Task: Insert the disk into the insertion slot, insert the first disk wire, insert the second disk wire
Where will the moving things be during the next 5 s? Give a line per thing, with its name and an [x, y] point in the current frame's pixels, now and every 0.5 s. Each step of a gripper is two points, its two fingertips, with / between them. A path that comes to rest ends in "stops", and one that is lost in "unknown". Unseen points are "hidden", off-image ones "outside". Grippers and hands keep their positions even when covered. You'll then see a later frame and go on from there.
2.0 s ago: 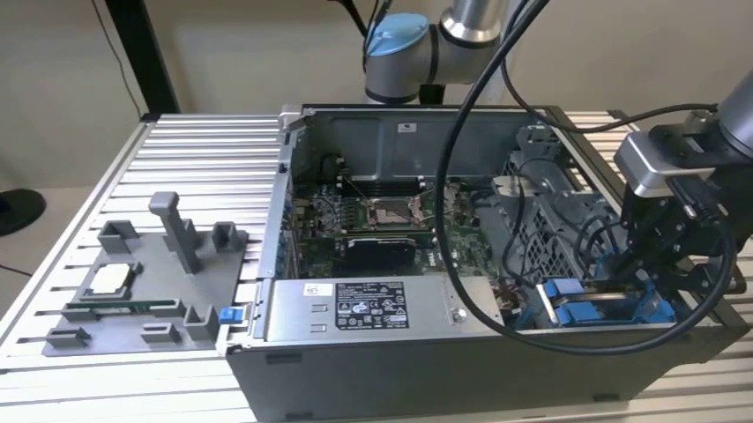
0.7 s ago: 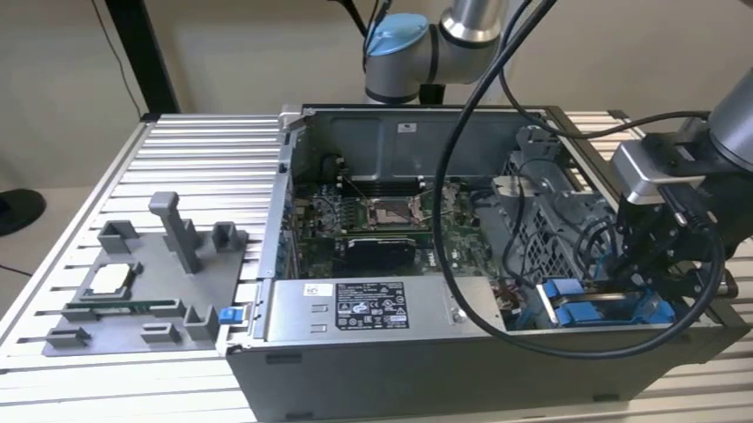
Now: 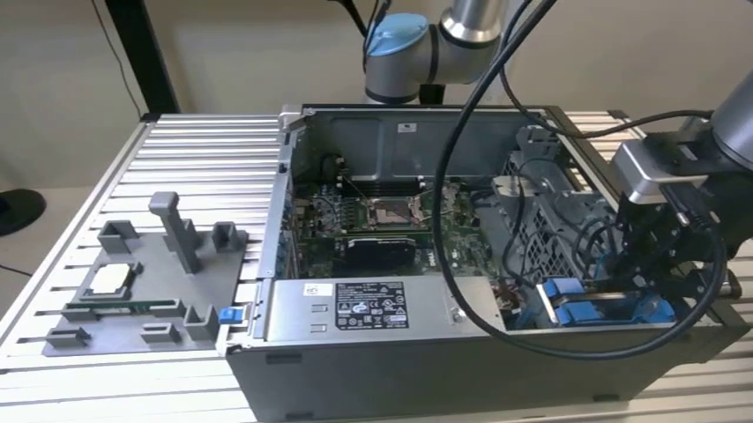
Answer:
gripper: [624, 277]/[624, 277] [635, 263]/[635, 263] [643, 253]/[643, 253] [647, 252]/[647, 252] [656, 251]/[656, 251] [668, 250]/[668, 250] [671, 251]/[671, 251] [669, 251]/[669, 251] [660, 209]/[703, 285] [661, 212]/[702, 288] [661, 215]/[699, 290]

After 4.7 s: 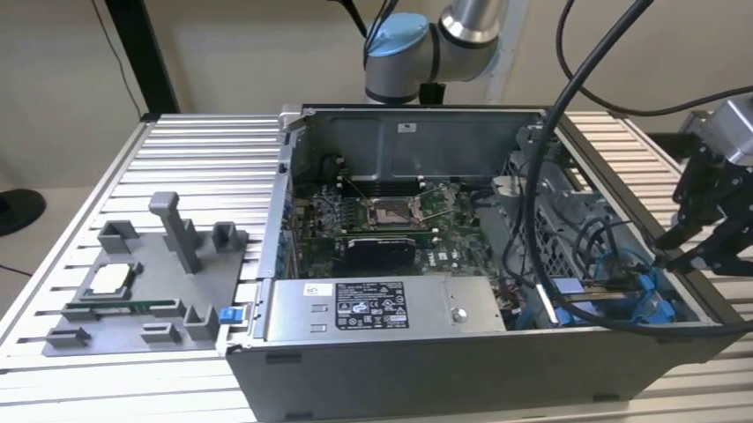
black disk wire: [593, 236] [593, 236] [593, 236] [593, 236] [592, 235] [590, 231] [587, 228] [584, 226] [578, 224] stops
gripper: [661, 213]/[701, 289] [662, 215]/[697, 291] [669, 257]/[669, 257] [669, 257]/[669, 257] [671, 251]/[671, 251] [666, 246]/[666, 246] [656, 245]/[656, 245] [643, 245]/[643, 245] [629, 246]/[629, 246] [618, 247]/[618, 247] [617, 250]/[617, 250]

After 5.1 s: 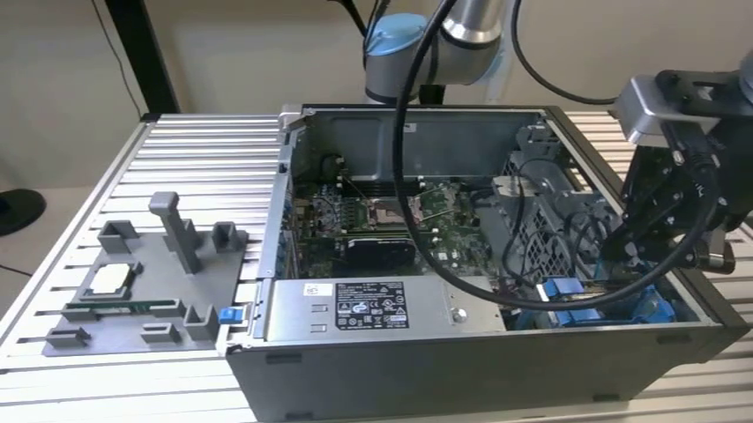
gripper: [617, 251]/[617, 251] [613, 254]/[613, 254] [610, 259]/[610, 259] [611, 261]/[611, 261] [614, 262]/[614, 262] [618, 264]/[618, 264] [619, 270]/[619, 270] stops

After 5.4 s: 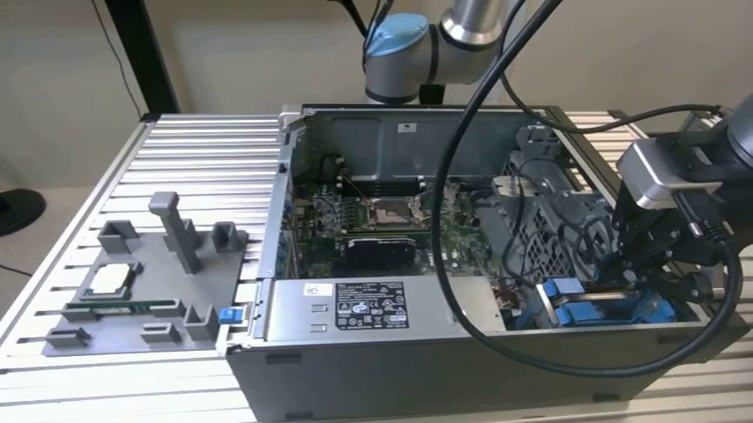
gripper: [613, 273]/[613, 273] [613, 273]/[613, 273] [612, 274]/[612, 274] [610, 277]/[610, 277] [609, 279]/[609, 279] [610, 278]/[610, 278] [600, 237]/[635, 314] [599, 238]/[634, 315] [600, 235]/[636, 313] [607, 225]/[645, 304] [615, 212]/[655, 292]

